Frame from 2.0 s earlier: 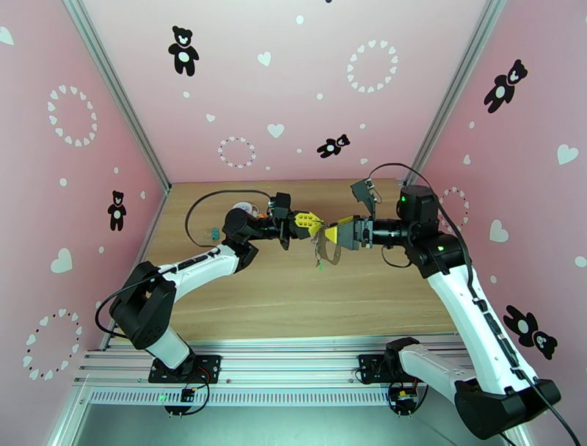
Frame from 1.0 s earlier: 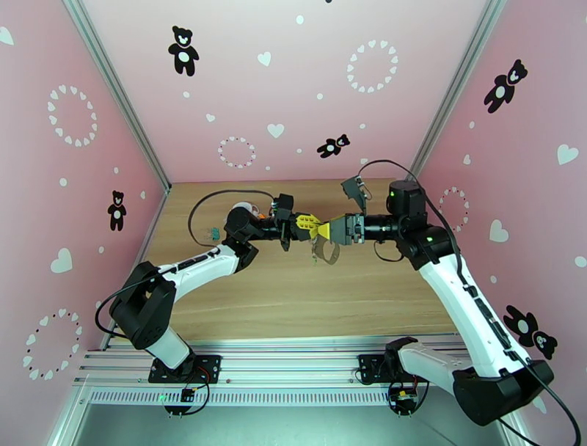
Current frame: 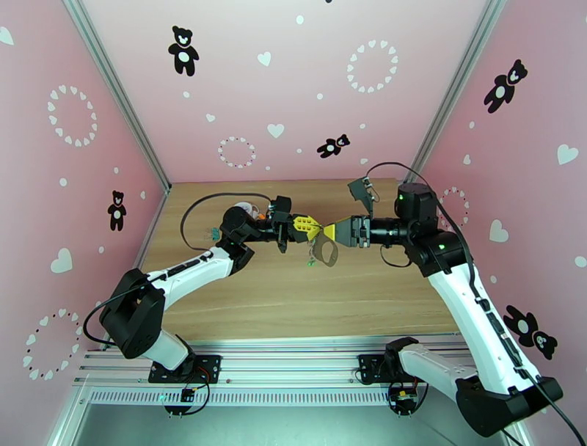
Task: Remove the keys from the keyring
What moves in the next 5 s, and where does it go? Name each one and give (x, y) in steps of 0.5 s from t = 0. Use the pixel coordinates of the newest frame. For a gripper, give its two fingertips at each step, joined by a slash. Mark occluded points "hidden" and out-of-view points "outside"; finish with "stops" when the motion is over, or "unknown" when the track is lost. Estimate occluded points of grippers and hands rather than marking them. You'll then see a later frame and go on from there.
large metal keyring holder: (324, 249) (322, 249) (322, 250) (320, 252) (318, 256) (319, 261) (314, 254) (311, 251) (314, 254) stops
key with green tag: (311, 261) (309, 264) (316, 265) (318, 266) (313, 273) (312, 283) (295, 261) (298, 274) (303, 275) (301, 277) (305, 284)
left gripper: (323, 226)/(322, 228) (323, 227)/(322, 229) (322, 227)/(321, 230) (319, 230)/(319, 236) (311, 236)/(314, 249) (303, 240)/(309, 260) (306, 239)/(314, 257) (311, 237)/(317, 252) (313, 235)/(318, 252) stops
right gripper: (324, 228)/(323, 230) (325, 229)/(324, 231) (325, 229)/(324, 231) (323, 229)/(322, 232) (319, 231)/(319, 234) (315, 237)/(316, 239) stops

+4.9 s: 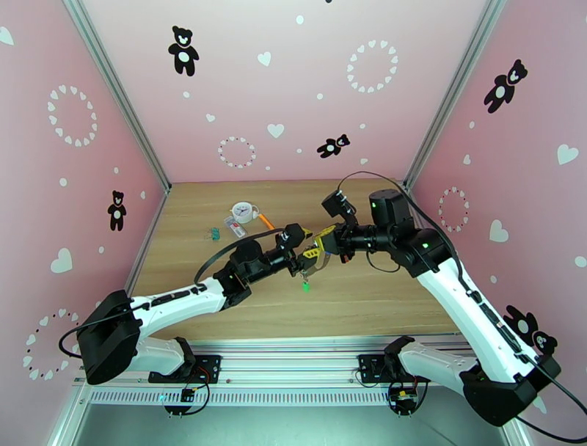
key with green tag: (305, 285) (303, 281) (305, 278) (303, 280) (298, 274) hidden hidden (305, 278) (306, 280) (307, 277) hidden

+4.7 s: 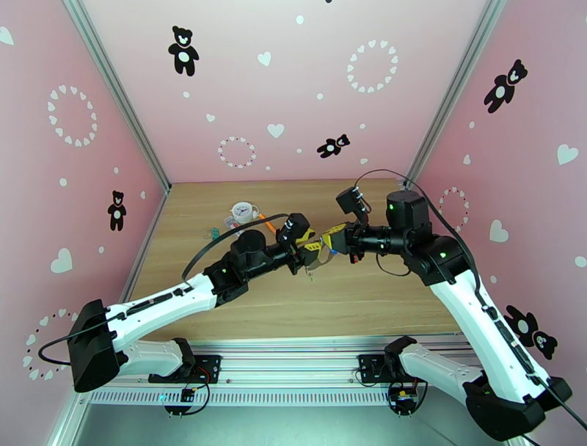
large metal keyring holder: (318, 253) (318, 252) (318, 252) (318, 252) (320, 254) (325, 256) (326, 254) (323, 253) (324, 255) (329, 259) (332, 260)
key with green tag: (308, 274) hidden hidden (309, 268) (309, 270) (316, 271) (327, 270) (322, 274) (314, 270) (321, 265) (329, 268)
left gripper: (316, 232)/(322, 243) (313, 228)/(322, 240) (311, 225)/(322, 237) (313, 224)/(322, 236) (315, 226)/(324, 238) (319, 231)/(325, 240) (323, 233)/(326, 238) (325, 232)/(325, 235) (327, 233)/(326, 235) (332, 235)/(331, 238) (333, 238)/(333, 241)
right gripper: (322, 234)/(323, 237) (323, 233)/(324, 236) (324, 232)/(325, 235) (324, 232)/(325, 235) (324, 232)/(325, 235) (324, 232)/(325, 234) (326, 231)/(327, 233) (329, 230)/(330, 233) (332, 232)/(332, 235) (337, 236)/(336, 239) (339, 238)/(338, 241)

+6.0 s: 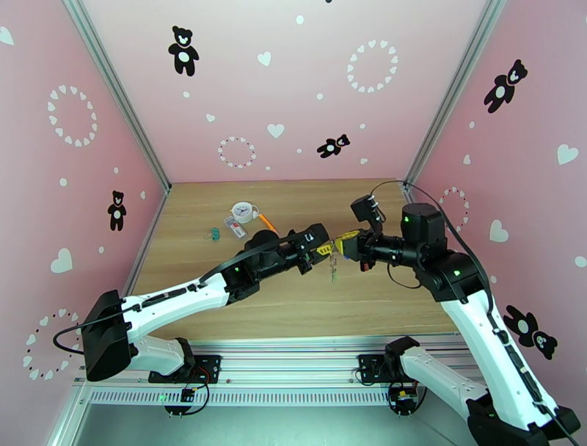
large metal keyring holder: (333, 260) (335, 259) (337, 258) (339, 258) (342, 258) (344, 260) (344, 264) (341, 254) stops
key with green tag: (333, 278) (330, 279) (326, 280) (327, 280) (332, 279) (336, 281) (333, 285) (327, 266) (327, 266) (329, 267) (332, 269)
key with blue tag: (344, 253) (345, 254) (346, 254) (347, 253) (347, 251) (347, 250) (344, 255) (330, 248) stops
right gripper: (336, 239)/(336, 241) (336, 238)/(336, 241) (336, 238)/(336, 241) (338, 237)/(338, 240) (340, 236)/(340, 239) (342, 236)/(342, 239) (348, 238)/(345, 244) (354, 223)/(345, 236) (346, 225)/(339, 234) (345, 235)/(339, 245) (344, 237)/(338, 248)

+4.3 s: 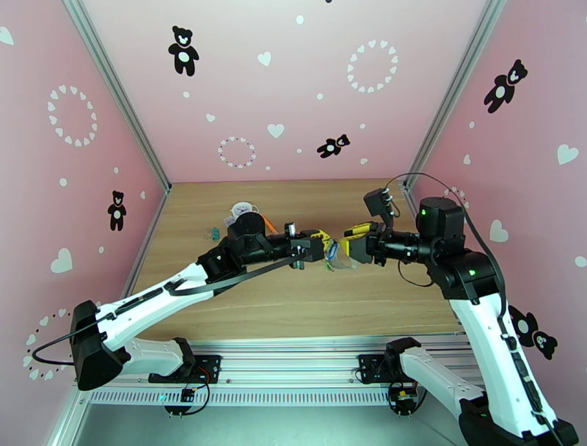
large metal keyring holder: (340, 256) (340, 256) (340, 252) (340, 248) (339, 244) (337, 243) (340, 242) (344, 233) (344, 225) (342, 225) (338, 233)
key with green tag: (328, 266) (331, 269) (332, 270) (333, 270) (332, 271) (329, 271) (331, 271) (343, 267) (341, 259) (342, 251) (344, 266)
key with blue tag: (332, 251) (333, 251) (332, 247) (331, 243) (330, 241) (330, 240) (333, 241) (336, 230) (335, 222) (334, 218) (337, 218)
left gripper: (334, 240)/(333, 242) (335, 239)/(334, 241) (334, 235)/(333, 237) (333, 231)/(332, 234) (332, 227)/(331, 230) (331, 225)/(330, 228) (332, 222)/(331, 225) (334, 214)/(333, 218) (333, 208)/(332, 212) (332, 209)/(331, 213) (329, 215)/(328, 218)
right gripper: (344, 233)/(339, 241) (346, 238)/(338, 251) (342, 235)/(337, 244) (339, 232)/(336, 237) (335, 230)/(334, 232) (332, 228)/(331, 231) (331, 227)/(330, 230) (336, 229)/(334, 234) (341, 226)/(337, 233) (336, 214)/(328, 226) (336, 216)/(334, 222)

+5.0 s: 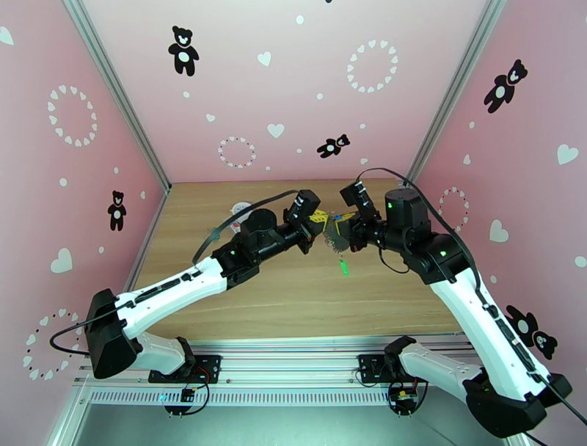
large metal keyring holder: (338, 233) (330, 253) (325, 268) (325, 271) (322, 268) (314, 269) (314, 252) (314, 245) (310, 243) (309, 237) (313, 233)
key with green tag: (344, 266) (323, 273) (315, 281) (318, 301) (315, 298) (308, 294) (306, 265) (306, 262) (301, 265) (297, 257) (316, 260)
key with blue tag: (337, 218) (332, 239) (331, 257) (332, 261) (324, 257) (315, 259) (314, 247) (313, 241) (309, 238) (305, 229) (303, 230)
left gripper: (329, 215)/(328, 218) (320, 235)/(319, 238) (317, 249)/(315, 252) (318, 250)/(316, 252) (317, 244)/(316, 249) (311, 235)/(315, 249) (302, 232)/(310, 248) (295, 227)/(306, 242) (293, 222)/(303, 235) (293, 221)/(303, 237) (280, 211)/(293, 230)
right gripper: (336, 216)/(334, 222) (342, 227)/(336, 240) (332, 231)/(328, 245) (320, 237)/(319, 248) (317, 242)/(317, 248) (316, 240)/(316, 244) (318, 231)/(319, 234) (318, 225)/(319, 228) (316, 222)/(317, 225) (315, 213)/(315, 216) (311, 215)/(311, 218)

